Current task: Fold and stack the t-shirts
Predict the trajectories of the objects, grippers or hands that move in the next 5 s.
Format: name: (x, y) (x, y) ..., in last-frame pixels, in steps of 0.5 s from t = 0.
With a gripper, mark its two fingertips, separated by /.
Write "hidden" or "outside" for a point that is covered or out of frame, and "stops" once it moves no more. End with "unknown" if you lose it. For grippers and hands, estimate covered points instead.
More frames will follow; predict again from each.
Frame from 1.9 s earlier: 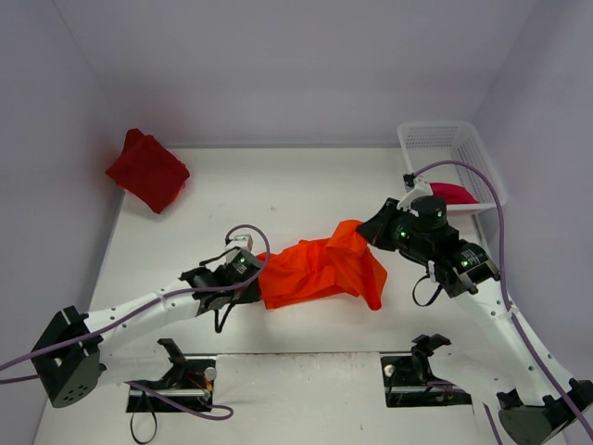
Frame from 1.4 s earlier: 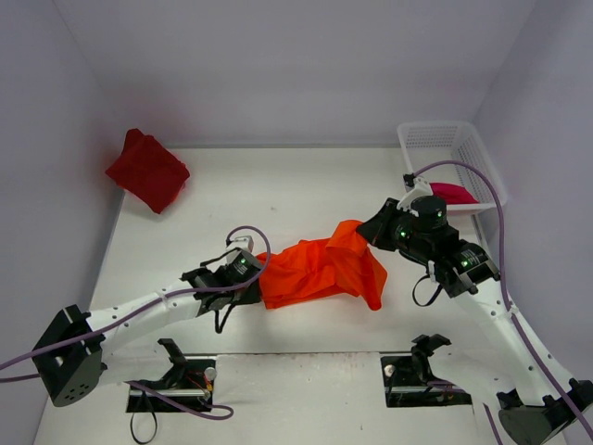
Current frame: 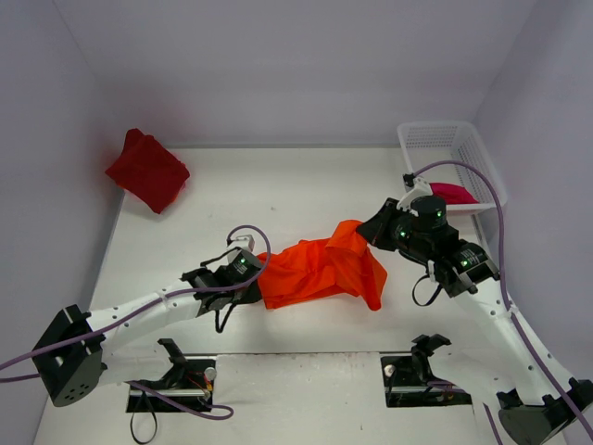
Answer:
orange t-shirt: (322, 269) (322, 269) (322, 270) (322, 270) (321, 270) (321, 268) (310, 263) (295, 260) (279, 266) (265, 271) (257, 274)
robot's left gripper: (256, 292)/(259, 292) (256, 294)/(262, 293) (255, 293)/(260, 293) (256, 292)/(259, 291) (252, 283)/(255, 283) (247, 270)/(250, 270) (215, 236)/(218, 235) (196, 221)/(199, 220) (171, 213)/(174, 212) (155, 207)/(158, 206) (148, 204)/(152, 203)
robot's right gripper: (358, 228)/(359, 229) (357, 228)/(359, 229) (357, 230)/(359, 230) (357, 230)/(358, 230) (359, 229)/(360, 229) (362, 228)/(364, 228) (376, 222)/(377, 222) (371, 234)/(372, 234) (362, 258)/(364, 258) (353, 274)/(355, 275) (350, 287)/(351, 287)

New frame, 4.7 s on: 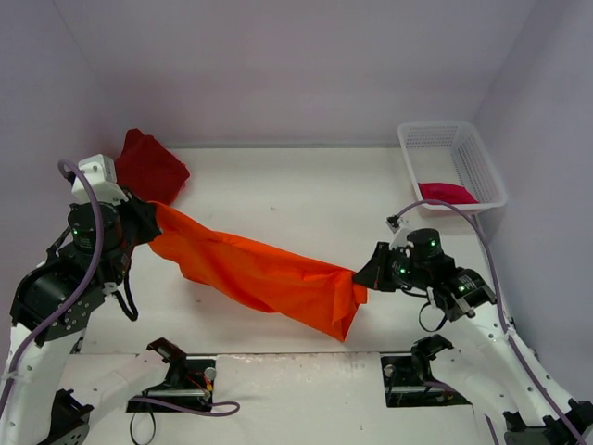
orange t-shirt: (259, 273) (256, 275) (253, 276) (250, 276) (246, 277) stops
robot's right gripper: (353, 279)/(354, 279) (349, 288)/(350, 289) (348, 293)/(353, 294) (347, 291)/(358, 294) (318, 309)/(331, 306) (311, 307)/(324, 303) (309, 304)/(322, 300) (311, 309)/(322, 305) (305, 319)/(317, 313) (303, 325)/(314, 320) (303, 325)/(313, 320)

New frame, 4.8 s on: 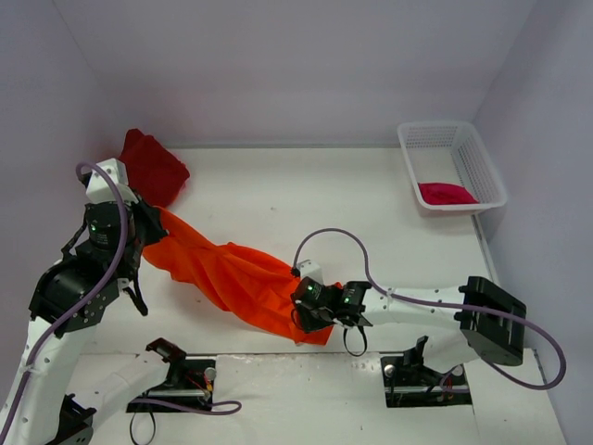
orange t-shirt: (246, 278) (244, 277) (244, 278) (241, 276) (237, 268) (242, 249) (261, 234) (260, 239) (244, 252) (240, 254) (245, 252)
robot's left gripper: (155, 210)/(159, 209) (154, 210)/(157, 209) (155, 211)/(159, 210) (156, 212)/(159, 211) (154, 213)/(158, 212) (143, 211)/(147, 210) (123, 203)/(127, 201) (96, 198)/(100, 196) (66, 202)/(70, 200) (71, 187)/(75, 185) (108, 171)/(112, 169)
robot's right gripper: (302, 324)/(312, 319) (302, 324)/(312, 319) (307, 321)/(309, 320) (306, 316)/(307, 316) (299, 284)/(300, 283) (336, 220)/(338, 220) (374, 190)/(376, 189) (448, 184)/(450, 184) (410, 203)/(412, 202) (393, 216)/(394, 216) (388, 219)/(390, 219)

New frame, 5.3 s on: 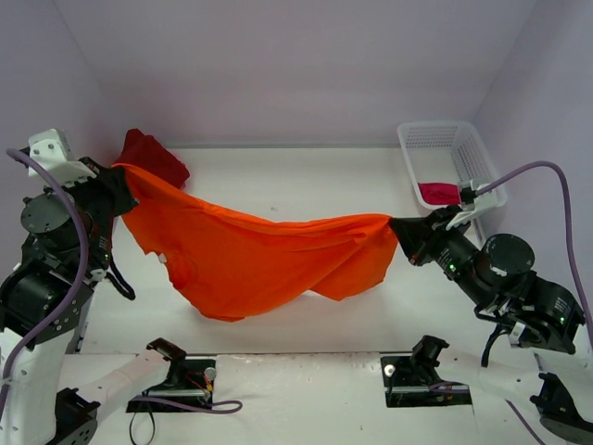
orange t-shirt: (248, 250) (262, 235) (254, 237) (240, 243) (250, 253) (271, 258) (286, 250) (288, 240) stops
robot's left gripper: (119, 167)/(123, 166) (112, 158)/(116, 156) (86, 149)/(90, 148) (79, 154)/(83, 153) (79, 161)/(83, 160) (153, 145)/(157, 144) (189, 152)/(192, 152) (190, 151)/(193, 150) (194, 152)/(198, 152) (196, 152)/(200, 151) (210, 162)/(213, 161)
robot's right gripper: (390, 218)/(391, 218) (422, 196)/(424, 195) (411, 199)/(413, 198) (411, 203)/(413, 201) (433, 211)/(434, 210) (404, 211)/(406, 210) (376, 206)/(378, 205) (387, 184)/(389, 184) (387, 178)/(389, 178) (378, 178)/(379, 178) (372, 176)/(374, 176)

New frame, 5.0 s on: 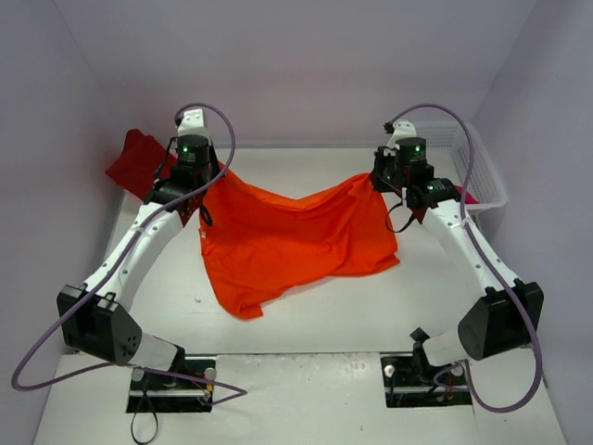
orange t-shirt: (290, 238) (291, 240) (294, 241) (295, 237) (297, 233) stops
robot's left gripper: (210, 162)/(213, 161) (221, 164)/(224, 163) (221, 164)/(224, 163) (224, 159)/(226, 158) (223, 156)/(226, 156) (208, 157)/(237, 150) (222, 159)/(251, 151) (249, 201)/(278, 194) (252, 219)/(281, 210) (253, 242)/(283, 233) (252, 254)/(281, 245)
robot's right gripper: (371, 176)/(373, 176) (372, 177)/(373, 177) (372, 181)/(374, 181) (377, 173)/(379, 173) (377, 169)/(379, 169) (370, 161)/(397, 162) (356, 165)/(388, 164) (342, 200)/(374, 201) (332, 229)/(363, 229) (338, 242)/(369, 244) (338, 250)/(368, 253)

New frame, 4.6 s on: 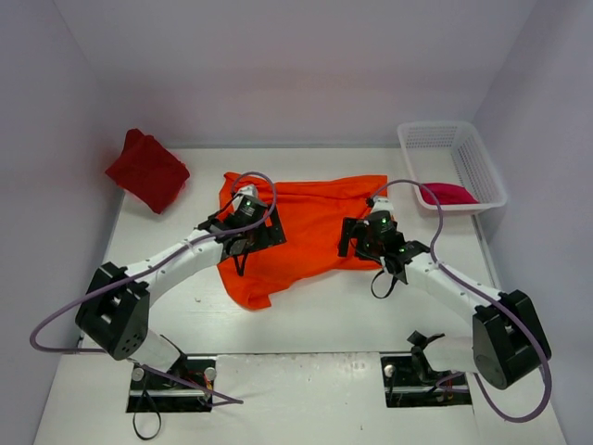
orange t-shirt: (299, 230) (299, 230) (299, 231) (298, 231) (296, 235) (296, 242) (293, 251) stops
robot's left gripper: (254, 246)/(283, 237) (252, 255)/(282, 245) (253, 266)/(282, 256) (255, 268)/(283, 258) (254, 271)/(282, 262) (245, 283)/(273, 272) (229, 292)/(259, 280) (228, 296)/(257, 285) (234, 292)/(263, 281) (235, 289)/(264, 277) (222, 281)/(250, 267)
robot's right gripper: (339, 246)/(370, 248) (337, 251)/(367, 253) (334, 256)/(362, 259) (328, 260)/(357, 263) (322, 272)/(351, 274) (322, 284)/(351, 286) (315, 300)/(345, 301) (315, 290)/(348, 292) (320, 291)/(353, 294) (319, 296)/(352, 300) (315, 302)/(347, 305)

